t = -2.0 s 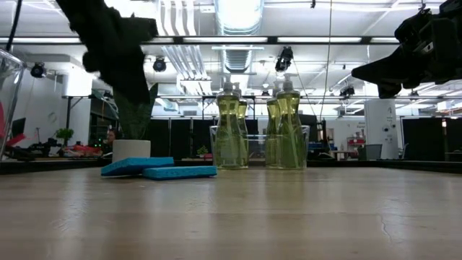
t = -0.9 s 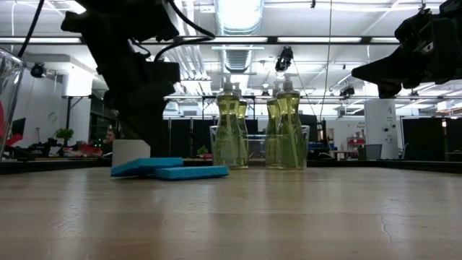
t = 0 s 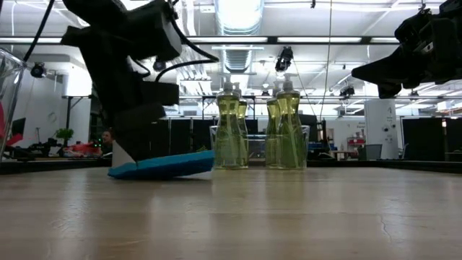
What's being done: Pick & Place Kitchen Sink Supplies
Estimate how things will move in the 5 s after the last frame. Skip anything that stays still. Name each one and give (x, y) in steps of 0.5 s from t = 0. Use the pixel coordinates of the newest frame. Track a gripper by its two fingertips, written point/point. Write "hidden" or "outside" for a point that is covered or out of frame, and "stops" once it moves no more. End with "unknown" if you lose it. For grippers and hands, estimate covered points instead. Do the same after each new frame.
blue sponge: (149, 168) (175, 121) (163, 132) (163, 139) (166, 146) (216, 98) (291, 23) (412, 5) hidden hidden hidden
blue sponge: (175, 165) (203, 101) (190, 113) (185, 139) (181, 169) (180, 181) stops
robot's left gripper: (147, 168)/(147, 168) (177, 115)/(177, 115) (167, 116)/(167, 116) (138, 159)/(138, 160) (140, 157)/(140, 158) (206, 86)/(206, 86) outside outside outside outside outside

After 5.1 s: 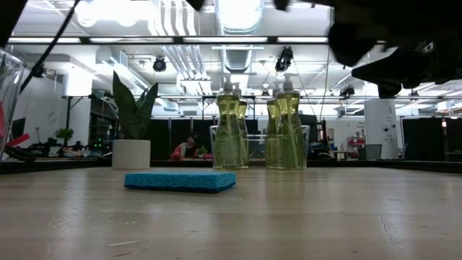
blue sponge: (180, 181) (180, 181) (178, 180) (177, 177) (210, 168) (217, 162) (228, 130) (230, 128) (214, 120) (223, 114) (249, 109)
robot's left gripper: outside (266, 119)/(255, 128) (198, 159)/(187, 174) (186, 187)/(185, 188) (223, 162)/(223, 162) (230, 157)/(230, 157) (244, 117)/(244, 117) (245, 109)/(245, 109) (233, 90)/(233, 90) (234, 90)/(234, 90) (265, 64)/(265, 64)
robot's right gripper: (352, 74)/(352, 74) (352, 74)/(352, 74) (352, 74)/(352, 74) (352, 74)/(352, 74) (352, 74)/(352, 74) (354, 61)/(354, 61) (380, 32)/(380, 32) (340, 41)/(340, 41) (313, 113)/(298, 113) (294, 94)/(278, 93) (292, 95)/(278, 95)

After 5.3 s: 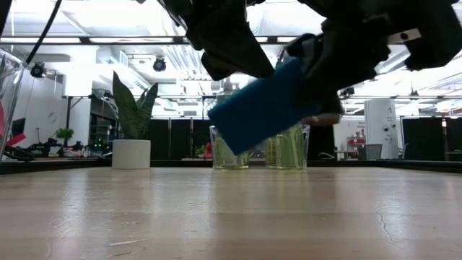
blue sponge: (265, 106) (369, 64) hidden hidden hidden hidden hidden hidden hidden hidden hidden
robot's left gripper: (267, 68)/(267, 67) (258, 83)/(256, 67) (258, 84)/(256, 66) (258, 84)/(256, 66) (258, 82)/(255, 65) (257, 69)/(254, 52) (256, 70)/(253, 53) (256, 70)/(253, 54) (249, 86)/(247, 83) (211, 28)/(210, 27) (160, 27)/(160, 27)
robot's right gripper: (293, 102)/(292, 102) (387, 65)/(386, 66) outside outside outside outside outside outside outside (420, 30)/(420, 30) (368, 53)/(368, 53)

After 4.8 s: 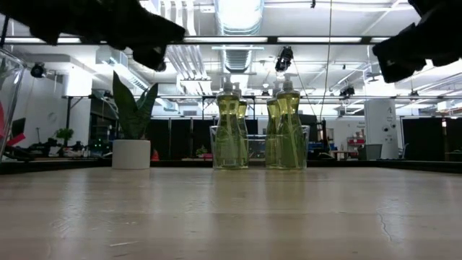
robot's left gripper: (183, 26)/(183, 26) (134, 31)/(134, 30) (111, 35)/(111, 35) (101, 47)/(101, 47) stops
robot's right gripper: (375, 53)/(375, 53) (372, 55)/(372, 55) (372, 74)/(372, 74) (375, 66)/(375, 66) (374, 70)/(374, 70) stops

